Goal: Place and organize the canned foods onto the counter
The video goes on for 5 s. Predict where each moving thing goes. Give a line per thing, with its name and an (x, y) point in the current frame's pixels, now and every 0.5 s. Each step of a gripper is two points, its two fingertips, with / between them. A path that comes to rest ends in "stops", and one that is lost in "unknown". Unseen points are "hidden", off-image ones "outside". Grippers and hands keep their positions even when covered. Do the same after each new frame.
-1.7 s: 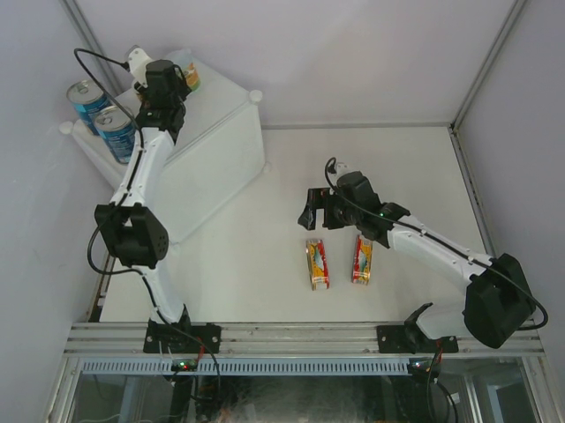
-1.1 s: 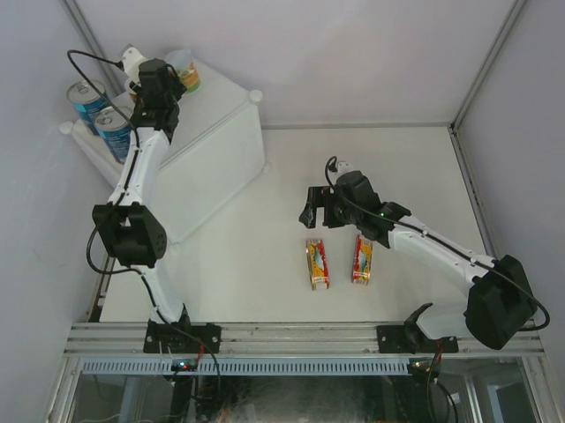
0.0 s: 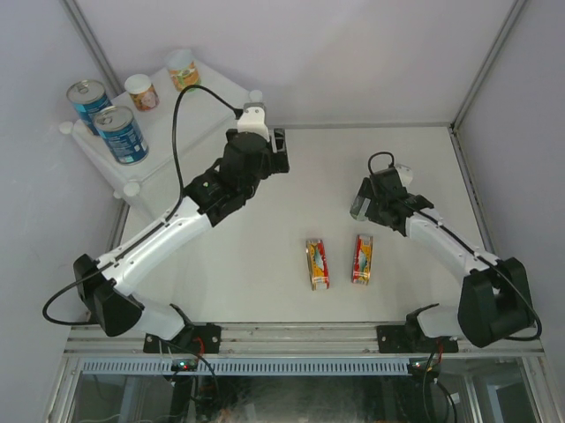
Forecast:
small green-label can with white lid: (361, 208) (361, 208) (361, 209) (352, 211) (343, 213) (319, 216) (298, 218) (302, 226) (306, 233) stops
robot's left gripper: (255, 148)/(283, 148) (251, 162)/(280, 164) (251, 165)/(280, 167) (251, 166)/(279, 168) (240, 174)/(268, 175) (223, 174)/(253, 173) (206, 166)/(237, 161) (209, 172)/(241, 166) (210, 171)/(243, 166) stops
robot's right gripper: (358, 210)/(388, 221) (349, 198)/(379, 207) (348, 200)/(375, 208) (350, 202)/(369, 207) (334, 209)/(354, 209) (298, 205)/(318, 201) (289, 216)/(310, 209) (299, 232)/(318, 225) stops

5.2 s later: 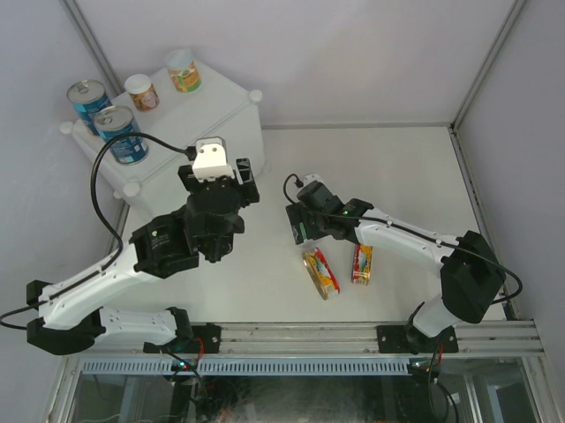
robot's left gripper: (213, 171)/(246, 167) (210, 173)/(243, 170) (240, 198)/(272, 200) (273, 225)/(299, 220) (288, 236)/(311, 224) (296, 229)/(316, 211) (289, 237)/(310, 221) (291, 233)/(313, 220) (291, 235)/(313, 223) (296, 234)/(314, 225) (297, 226)/(317, 219)
robot's right gripper: (297, 234)/(321, 226) (297, 233)/(321, 226) (305, 231)/(330, 226) (330, 220)/(357, 220) (340, 215)/(367, 219) (346, 211)/(373, 215) (349, 210)/(375, 214) (349, 211)/(375, 214) (348, 213)/(374, 216) (349, 214)/(375, 217) (353, 225)/(378, 227)

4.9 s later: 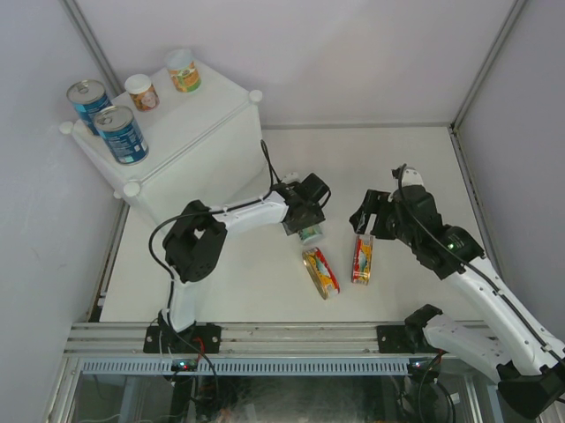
small green-label can with white lid: (309, 231) (306, 211) hidden hidden hidden hidden hidden hidden hidden hidden hidden
robot's left gripper: (297, 230)/(316, 222) (295, 206)/(316, 201) (289, 186)/(314, 186) (261, 150)/(289, 150) (217, 123)/(246, 117) (170, 118)/(197, 106) (152, 119)/(175, 105) (156, 125)/(177, 111) (154, 123)/(174, 108) (151, 121)/(170, 105) (149, 117)/(168, 101)
robot's right gripper: (353, 218)/(378, 221) (354, 235)/(379, 237) (356, 234)/(380, 236) (351, 230)/(375, 232) (343, 220)/(367, 221) (336, 211)/(360, 212) (332, 207)/(357, 207) (334, 212)/(359, 211) stops

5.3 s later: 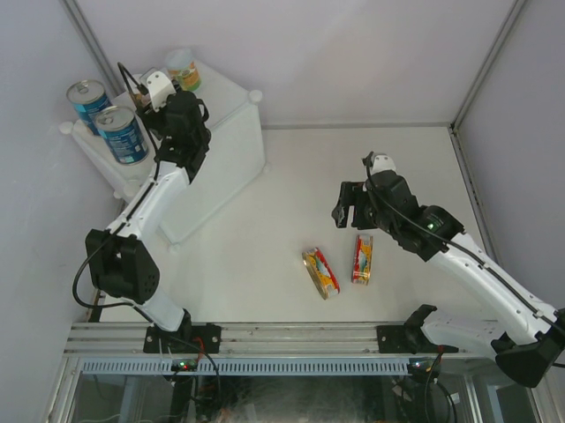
robot's left gripper: (150, 117)/(169, 101) (153, 128)/(178, 110) (154, 129)/(178, 111) (158, 132)/(183, 114) (162, 132)/(187, 113) (165, 136)/(192, 114) (210, 159)/(244, 146) (215, 180)/(251, 170) (250, 211)/(283, 207) (284, 238)/(315, 239) (296, 250)/(325, 243)
robot's right gripper: (334, 213)/(360, 212) (337, 215)/(362, 213) (339, 216)/(364, 214) (339, 216)/(364, 214) (338, 217)/(364, 215) (339, 225)/(364, 223) (348, 229)/(373, 229) (353, 232)/(378, 233) (355, 238)/(379, 240) (358, 243)/(382, 246) (359, 242)/(383, 245)

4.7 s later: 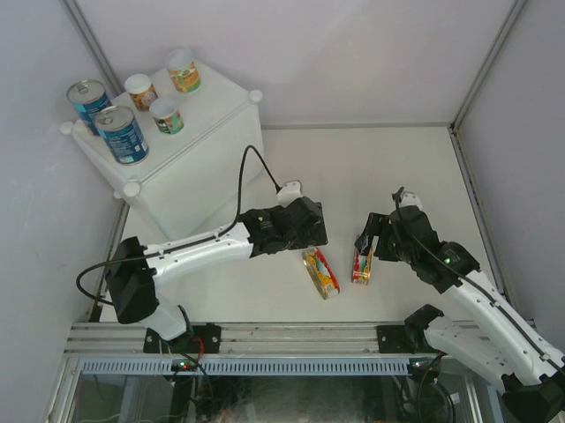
red and yellow oval tin: (321, 273) (321, 273) (321, 273) (320, 273) (318, 274) (307, 263) (294, 247) (296, 240) (296, 236) stops
robot's left gripper: (292, 240)/(323, 236) (299, 259)/(327, 249) (300, 263)/(327, 251) (304, 266)/(328, 256) (314, 262)/(326, 257) (300, 252)/(313, 247) (284, 234)/(297, 229) (289, 226)/(302, 219) stops
robot's right gripper: (358, 242)/(382, 246) (359, 241)/(383, 244) (356, 239)/(380, 242) (357, 240)/(380, 243) (357, 240)/(380, 243) (354, 238)/(377, 241) (332, 242)/(356, 237) (308, 254)/(334, 240) (293, 259)/(321, 241) (293, 255)/(318, 239) (296, 250)/(310, 240)

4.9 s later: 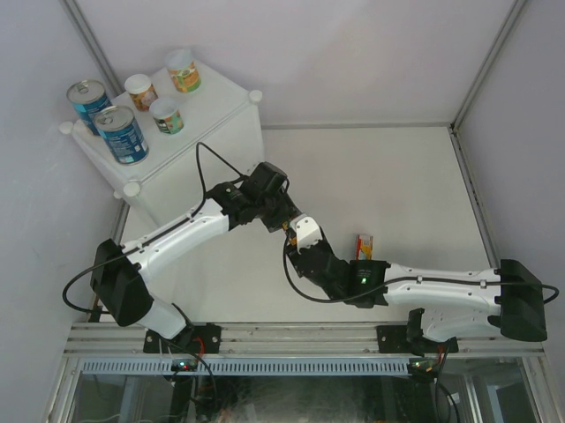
red and yellow oval tin: (296, 234) (299, 231) (306, 228) (310, 224) (291, 195) (267, 170) (239, 135) (220, 113) (215, 109) (209, 108) (206, 107)
robot's left gripper: (288, 223)/(300, 215) (289, 221)/(301, 211) (285, 213)/(301, 199) (264, 205)/(281, 192) (218, 217)/(236, 207) (207, 229)/(227, 222) (201, 234)/(222, 228) (198, 234)/(220, 230) (194, 238)/(216, 233) stops
robot's right gripper: (296, 250)/(310, 241) (299, 248)/(314, 238) (308, 244)/(322, 236) (312, 233)/(327, 227) (297, 199)/(311, 196) (272, 171)/(286, 171) (246, 134)/(259, 136) (227, 105)/(238, 111) (222, 102)/(231, 111) (218, 103)/(226, 113) (213, 103)/(220, 114)

